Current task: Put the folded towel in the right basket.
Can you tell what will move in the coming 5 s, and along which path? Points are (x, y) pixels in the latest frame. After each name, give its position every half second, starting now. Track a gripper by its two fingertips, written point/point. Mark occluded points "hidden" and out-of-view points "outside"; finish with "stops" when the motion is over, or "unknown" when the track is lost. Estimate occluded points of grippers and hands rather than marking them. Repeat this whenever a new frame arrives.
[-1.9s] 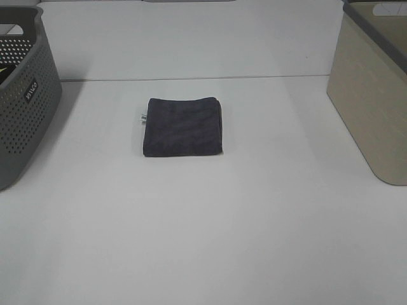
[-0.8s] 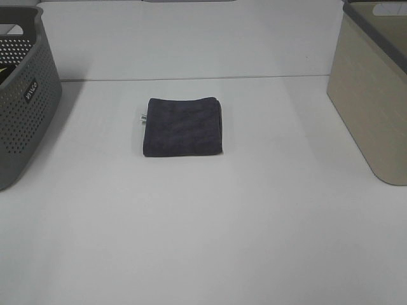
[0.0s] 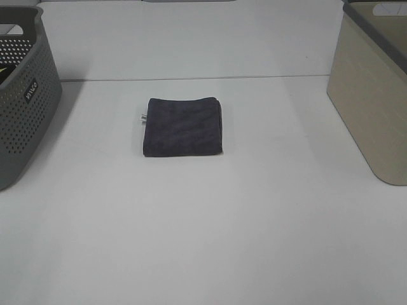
black robot gripper: outside outside outside outside outside outside (347, 25)/(389, 29) (249, 56)/(284, 60) (210, 95)/(237, 107) (202, 124)/(226, 134) (194, 122)/(210, 125)

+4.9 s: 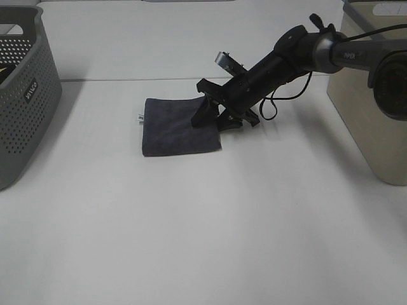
folded dark gray towel: (181, 126) (181, 120) (243, 68) (309, 13) (389, 25) hidden hidden hidden hidden hidden hidden
black robot gripper: (194, 125)/(213, 130) (195, 113)/(202, 112) outside outside outside outside outside (354, 3)/(398, 11) outside outside outside

